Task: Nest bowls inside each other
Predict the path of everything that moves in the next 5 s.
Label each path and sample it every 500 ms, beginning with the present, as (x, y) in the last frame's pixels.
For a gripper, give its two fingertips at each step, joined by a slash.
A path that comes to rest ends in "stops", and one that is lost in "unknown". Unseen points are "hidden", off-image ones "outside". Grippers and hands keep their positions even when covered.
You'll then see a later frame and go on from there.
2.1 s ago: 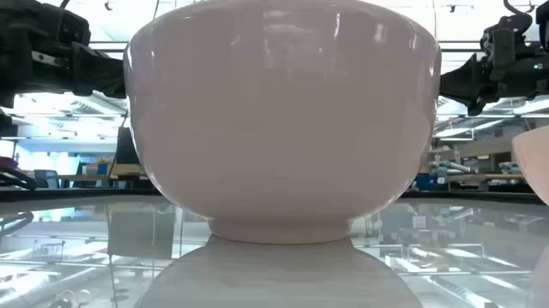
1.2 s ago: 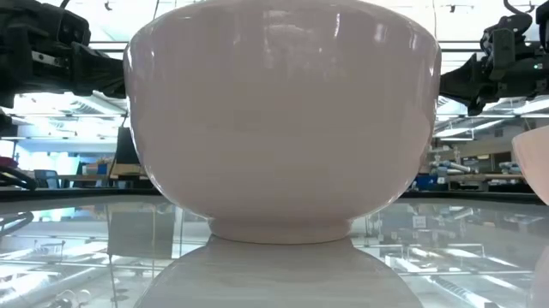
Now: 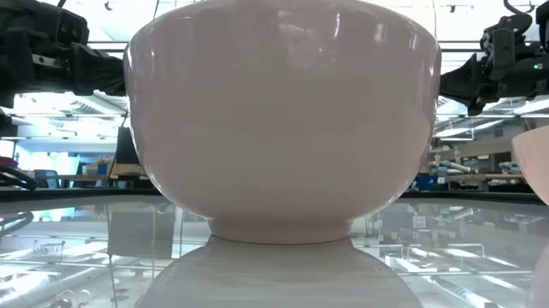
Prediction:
glossy pale pink bowl: (282, 118) (282, 118) (282, 118) (282, 118) (282, 118) (282, 118) (270, 117) (238, 114) (220, 113) stops
peach pink bowl: (547, 169) (547, 169) (547, 169) (547, 169) (547, 169) (547, 169) (511, 148) (416, 95) (311, 55) (234, 49) (224, 63)
left gripper: (156, 79)/(154, 85) (155, 98)/(150, 111) (153, 117)/(145, 137) (135, 127)/(128, 143) (92, 123)/(94, 121) (75, 123)/(88, 126) (76, 110)/(96, 119) (96, 76)/(114, 82) (97, 57)/(115, 61) (54, 80)/(75, 90) (8, 117)/(24, 133)
right gripper: (420, 83)/(420, 89) (422, 83)/(423, 88) (424, 84)/(426, 88) (443, 93)/(444, 98) (490, 118)/(483, 123) (528, 137)/(522, 138) (508, 127)/(507, 127) (405, 77)/(410, 83) (335, 47)/(343, 55) (311, 44)/(320, 50) (299, 38)/(309, 45)

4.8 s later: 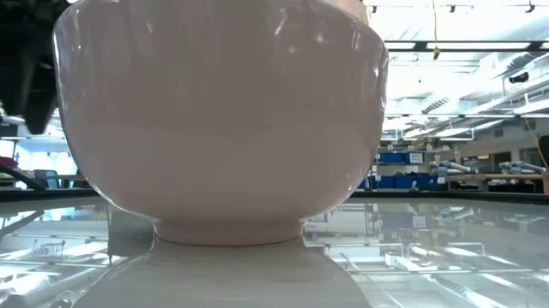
peach pink bowl: (225, 58) (223, 70) (223, 73) (223, 73) (223, 73) hidden hidden hidden hidden hidden hidden
grey-beige bowl: hidden hidden (0, 141) (58, 39) (150, 13) (207, 32) (220, 50) stops
left gripper: (12, 111)/(36, 133) (2, 125)/(6, 133) (0, 132)/(0, 129) outside outside outside outside outside (107, 47)/(120, 43) (107, 47)/(120, 43) (102, 50)/(116, 45)
right gripper: (296, 38)/(305, 44) (303, 38)/(317, 47) (308, 38)/(323, 47) (309, 38)/(323, 47) (329, 37)/(338, 43) (334, 50)/(341, 57) (301, 93)/(314, 99) (282, 130)/(298, 133) (282, 158)/(294, 159) (285, 141)/(292, 143) (275, 73)/(282, 76)

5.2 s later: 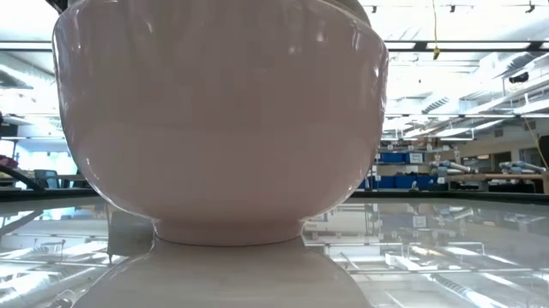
left gripper: (99, 51)/(113, 47) (95, 55)/(110, 51) (94, 56)/(110, 51) (98, 83)/(111, 79) (112, 84)/(122, 82) (129, 76)/(136, 78) (146, 68)/(149, 74) (151, 78)/(152, 84) stops
right gripper: (270, 38)/(277, 43) (274, 10)/(282, 14) (288, 8)/(298, 12) (329, 15)/(338, 23) (360, 27)/(365, 37) (387, 39)/(388, 52) (413, 50)/(410, 66) (425, 54)/(420, 68) (425, 70)/(424, 83) (436, 93)/(445, 102) (430, 96)/(437, 103)

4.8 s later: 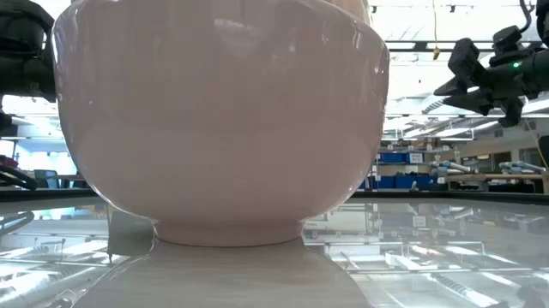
right gripper: (433, 93)/(442, 102) (425, 99)/(431, 104) (422, 87)/(421, 96) (420, 82)/(417, 92) stops

